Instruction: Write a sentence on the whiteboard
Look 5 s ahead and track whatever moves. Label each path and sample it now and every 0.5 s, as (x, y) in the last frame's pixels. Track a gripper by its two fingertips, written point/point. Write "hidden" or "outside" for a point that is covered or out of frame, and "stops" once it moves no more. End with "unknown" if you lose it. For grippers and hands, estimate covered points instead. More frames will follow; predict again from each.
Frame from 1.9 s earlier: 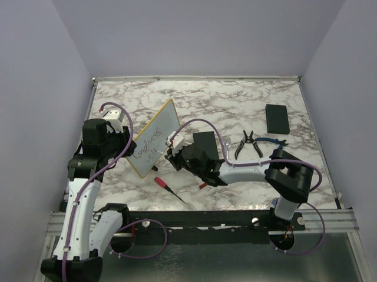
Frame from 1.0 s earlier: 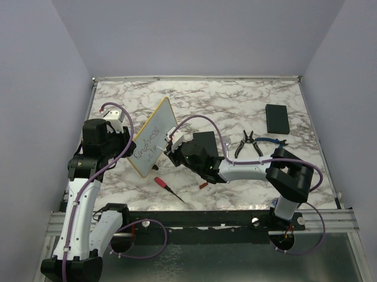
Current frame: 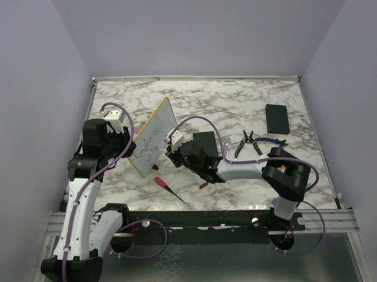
robot's right gripper: (166, 153)/(167, 152) (167, 153)/(167, 152) (169, 149)/(170, 149) (168, 146)/(169, 146) (165, 148)/(166, 148) (166, 150)/(166, 149) (167, 152)/(167, 151) (169, 151)/(169, 150) (168, 149)/(169, 149) (167, 147)/(168, 146) (168, 145)/(169, 145)

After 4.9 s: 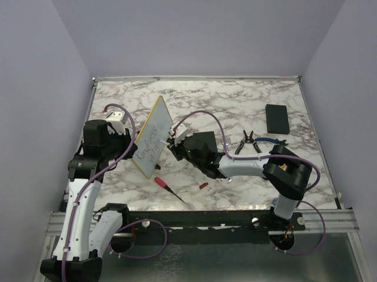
robot's right gripper: (168, 145)/(169, 145) (167, 146)/(168, 145) (167, 145)/(167, 145) (167, 147)/(168, 146) (169, 152)/(170, 151) (169, 149)/(169, 148) (168, 147)/(169, 146) (169, 146)/(170, 146) (173, 146)/(173, 146) (176, 143)/(176, 142) (170, 141)/(170, 141)

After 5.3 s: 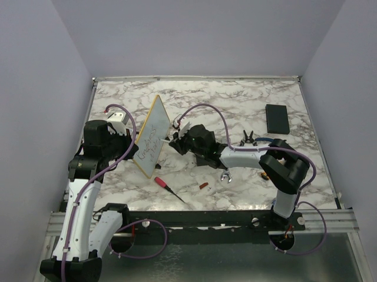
robot's right gripper: (169, 143)/(170, 143) (170, 143)/(170, 142) (169, 140)/(170, 140) (168, 139)/(168, 139) (171, 138)/(171, 138) (170, 139)/(170, 139) (171, 144)/(172, 143) (174, 146)/(175, 145) (172, 139)/(172, 138) (169, 138)/(170, 138) (169, 134)/(169, 134)

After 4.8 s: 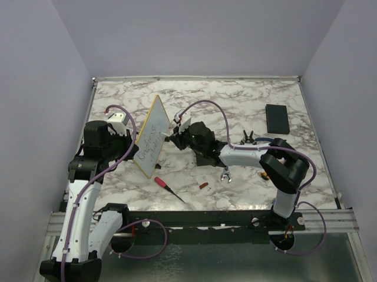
white marker pen: (169, 136) (168, 135) (168, 137) (169, 138) (170, 137) (173, 133) (170, 129) (171, 132) (173, 135) (173, 132) (172, 129)
robot's right gripper: (169, 137)/(170, 137) (169, 135)/(169, 134) (169, 137)/(170, 136) (169, 140)/(169, 139) (171, 139)/(171, 139) (175, 133)/(176, 133) (171, 130)/(171, 129) (171, 133)/(171, 133) (173, 137)/(174, 136) (174, 132)/(174, 132) (172, 129)/(172, 129)

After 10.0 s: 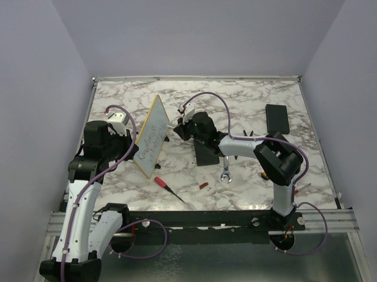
robot's right gripper: (174, 129)/(175, 129) (173, 128)/(174, 127) (174, 127)/(174, 127) (173, 126)/(173, 126) (172, 129)/(173, 129) (173, 130)/(174, 130) (173, 128)/(174, 127) (175, 127)/(176, 126) (173, 123)/(174, 122) (172, 122)/(173, 122) (173, 127)/(173, 127)

